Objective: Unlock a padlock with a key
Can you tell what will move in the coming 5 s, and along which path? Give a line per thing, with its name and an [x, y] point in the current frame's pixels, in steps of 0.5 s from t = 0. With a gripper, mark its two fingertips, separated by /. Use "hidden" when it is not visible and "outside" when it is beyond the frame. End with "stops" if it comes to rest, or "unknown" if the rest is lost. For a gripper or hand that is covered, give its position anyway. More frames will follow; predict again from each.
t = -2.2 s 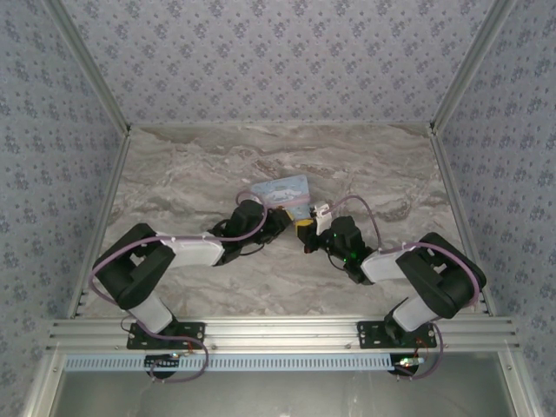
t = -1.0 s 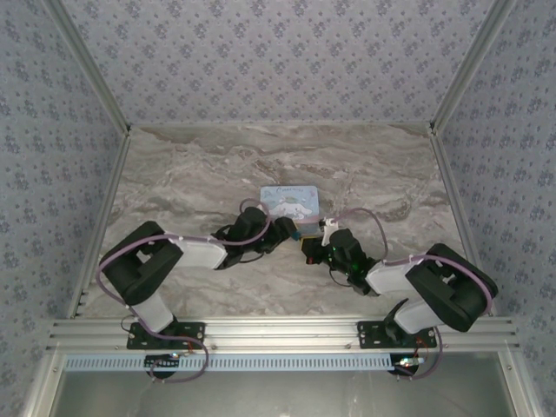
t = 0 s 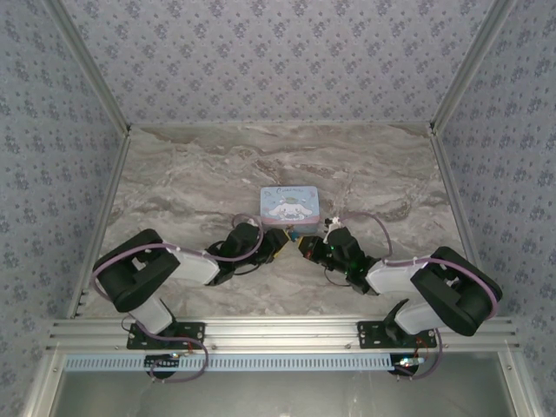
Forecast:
robot's left gripper: [284, 241]/[289, 234] [290, 237]/[293, 232] [292, 236]/[294, 231] [294, 234]/[295, 232] [291, 234]/[292, 233] [283, 233]/[284, 233] stops
robot's right gripper: [299, 242]/[299, 242] [298, 242]/[298, 242] [298, 242]/[299, 242] [300, 242]/[301, 243] [306, 238]/[318, 242] [327, 225]/[353, 225] [334, 226]/[361, 223] [311, 250]/[337, 229] [297, 259]/[308, 234] [291, 253]/[297, 239] [288, 247]/[291, 239]

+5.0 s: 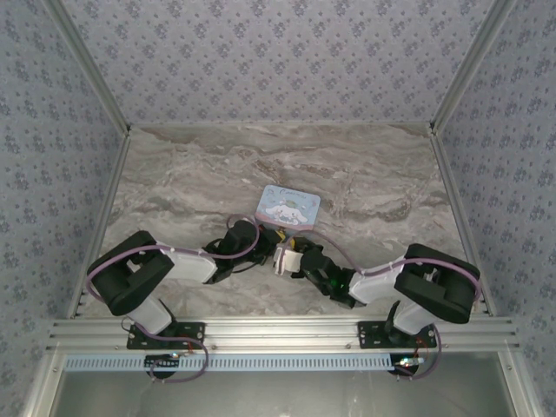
robot's left gripper: [281, 235]/[281, 235] [282, 234]/[282, 234] [280, 232]/[280, 232] [279, 229]/[279, 229] [277, 231]/[279, 229] [263, 231]/[270, 217] [220, 223]/[234, 206] [241, 200]/[258, 188] [247, 203]/[262, 194] [248, 209]/[259, 201] [244, 225]/[255, 217]

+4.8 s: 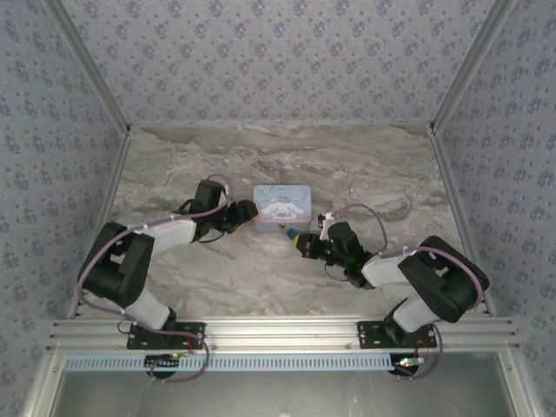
blue cartoon tin box: [282, 208] [274, 211] [272, 212] stops
small teal padlock: [290, 233] [291, 236] [286, 240] [281, 241] stops
small silver key: [295, 240] [294, 245] [284, 248] [277, 248] [277, 248] [277, 248] [277, 248] [275, 248] [274, 248] [273, 248] [276, 246]
robot's left gripper: [245, 219]/[257, 211] [245, 231]/[256, 222] [242, 231]/[253, 223] stops
robot's right gripper: [296, 239]/[296, 239] [295, 246]/[296, 247] [294, 243]/[299, 246] [298, 233]/[314, 236] [285, 235]/[302, 236] [276, 233]/[290, 233] [273, 234]/[284, 234] [274, 235]/[281, 235] [277, 236]/[281, 236] [279, 236]/[280, 236] [283, 236]/[283, 236]

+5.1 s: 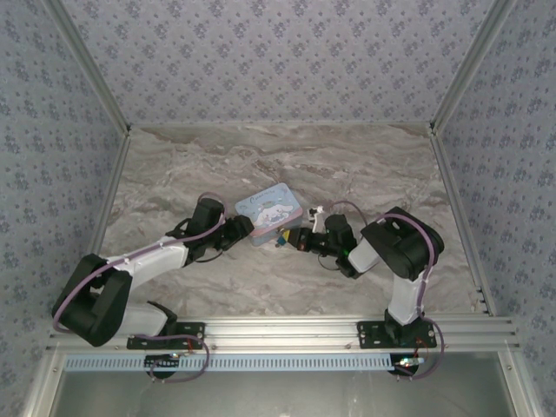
small teal padlock: [281, 239] [284, 235] [289, 234] [306, 238] [326, 251] [329, 265] [324, 270] [321, 271] [316, 268] [313, 266] [311, 264]
small silver key: [277, 245] [280, 241] [285, 240] [301, 245] [324, 259] [329, 273] [325, 278] [321, 280] [316, 276] [315, 274] [314, 272]
robot's left gripper: [239, 233]/[250, 225] [239, 233]/[250, 225] [236, 231]/[248, 223] [224, 226]/[240, 215] [193, 210]/[213, 196] [179, 227]/[202, 212] [180, 233]/[203, 218] stops
robot's right gripper: [285, 234]/[285, 234] [288, 228]/[289, 228] [294, 230]/[294, 230] [310, 234]/[310, 234] [330, 247]/[330, 247] [332, 260]/[333, 260] [325, 265]/[326, 265] [320, 265]/[321, 265] [313, 262]/[314, 262] [310, 259]/[310, 259] [307, 257]/[312, 257]

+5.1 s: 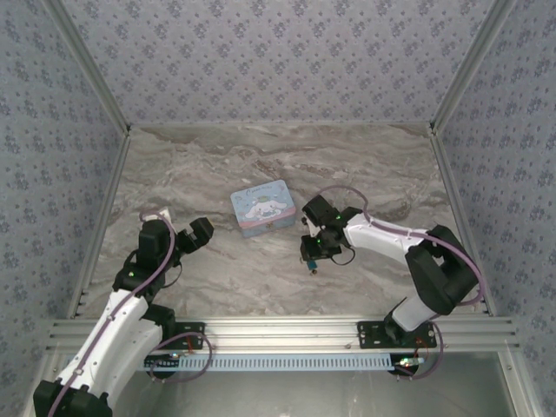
robot's left gripper: [180, 234]/[204, 221] [179, 229]/[203, 215] [176, 222]/[200, 207] [173, 214]/[197, 199] [172, 213]/[197, 198] [171, 211]/[197, 196] [161, 207]/[191, 196] [155, 206]/[188, 201] [155, 208]/[187, 206] [158, 202]/[189, 201] [158, 199]/[188, 198]
robot's right gripper: [306, 256]/[313, 255] [318, 236]/[328, 234] [350, 213]/[368, 213] [369, 209]/[400, 215] [382, 209]/[414, 215] [375, 208]/[405, 210] [372, 193]/[402, 194] stops

